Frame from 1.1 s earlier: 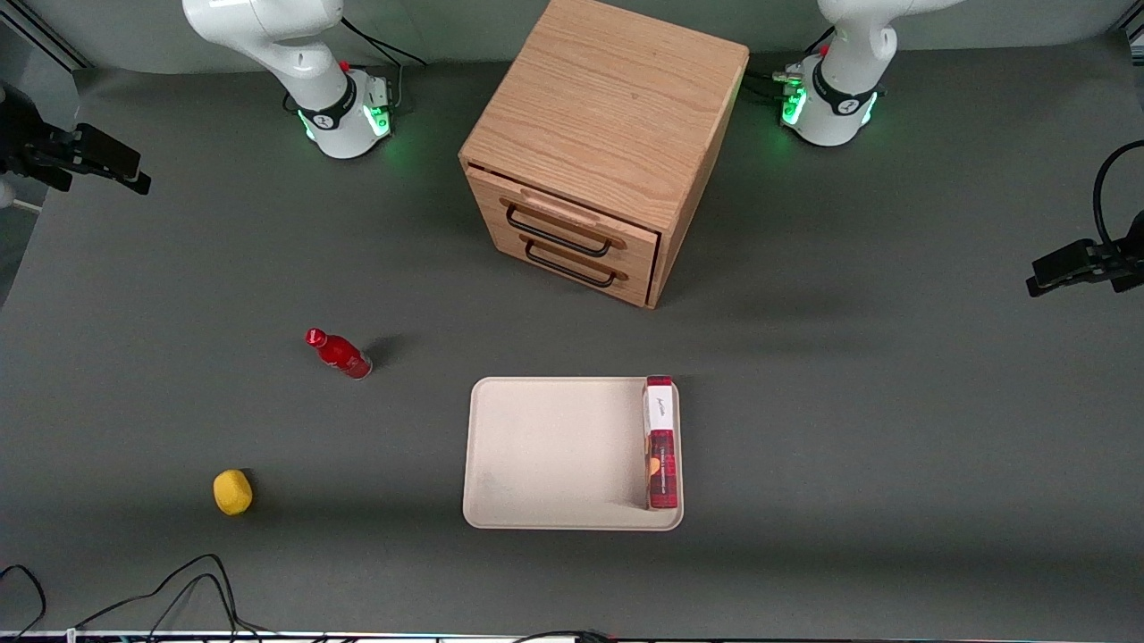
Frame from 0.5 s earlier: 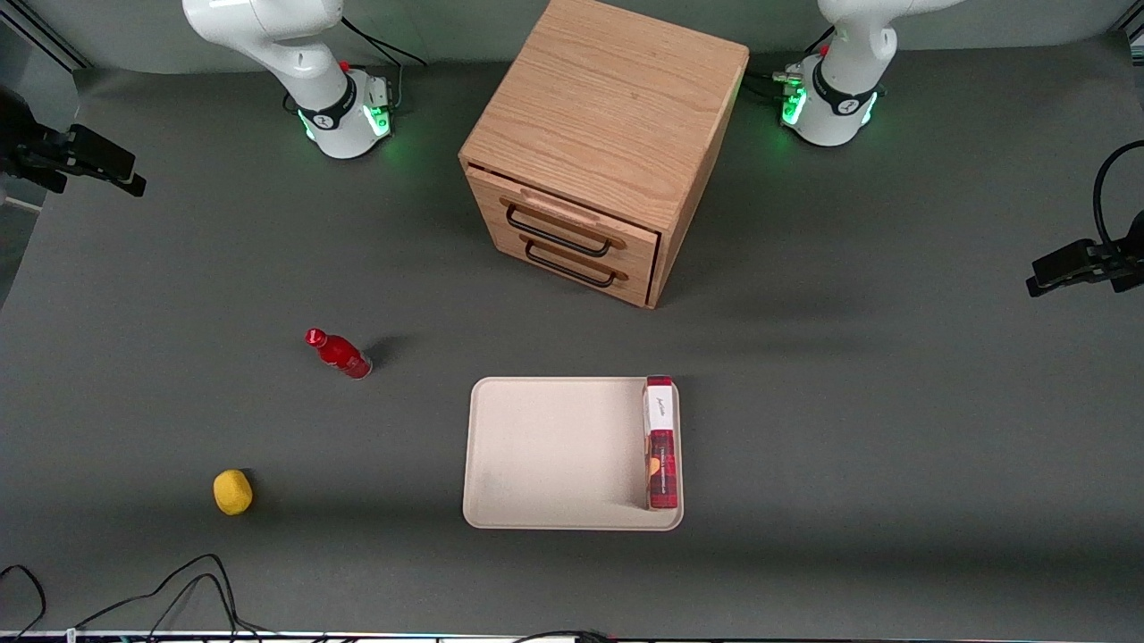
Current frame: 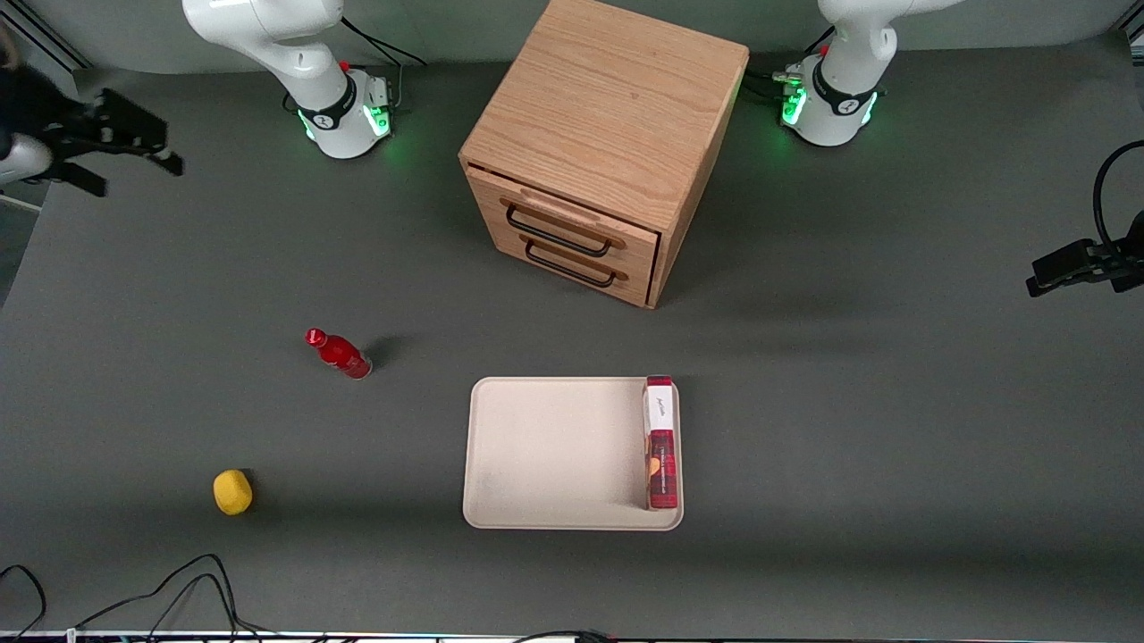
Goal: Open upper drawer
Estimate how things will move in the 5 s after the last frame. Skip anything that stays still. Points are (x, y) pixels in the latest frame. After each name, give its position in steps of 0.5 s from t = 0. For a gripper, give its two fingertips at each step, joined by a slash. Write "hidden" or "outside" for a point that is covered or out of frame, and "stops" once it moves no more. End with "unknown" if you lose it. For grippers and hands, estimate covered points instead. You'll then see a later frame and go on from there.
wooden upper drawer with black handle: (592, 163) (592, 163) (591, 165) (590, 166) (590, 166) (590, 166) (589, 169) (588, 172) (584, 182) (577, 196) (571, 209)
gripper: (110, 191)/(180, 172) (294, 226)/(330, 168) (442, 255)/(464, 199) (499, 276)/(528, 229) (518, 272)/(547, 227) (527, 272)/(556, 228) (528, 272)/(558, 228) (528, 279)/(558, 237) (522, 294)/(553, 252) (516, 311)/(548, 270) (507, 327)/(540, 286)

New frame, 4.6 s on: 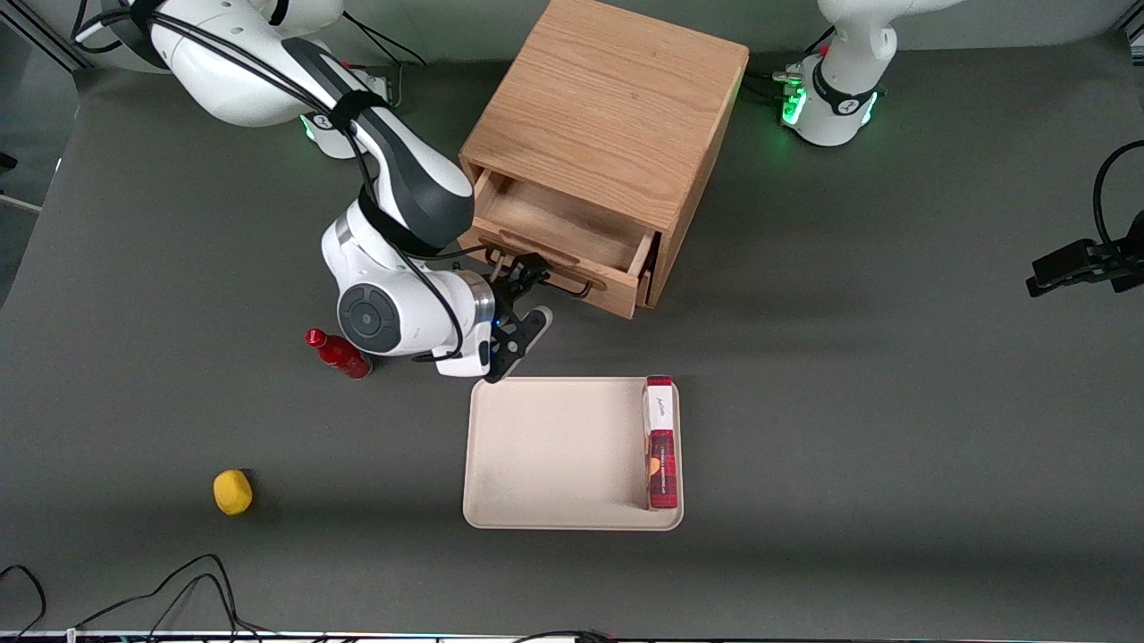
wooden upper drawer with black handle: (576, 200) (569, 213) (563, 225) (557, 239) (548, 256) (541, 269) (533, 285) stops
gripper: (512, 315)/(545, 274) (504, 331)/(538, 291) (495, 343)/(529, 304) (488, 356)/(523, 318) (477, 377)/(513, 340) (468, 391)/(504, 354) (449, 407)/(486, 370) (449, 411)/(485, 374) (442, 401)/(478, 360) (401, 361)/(445, 309) (209, 264)/(277, 233)

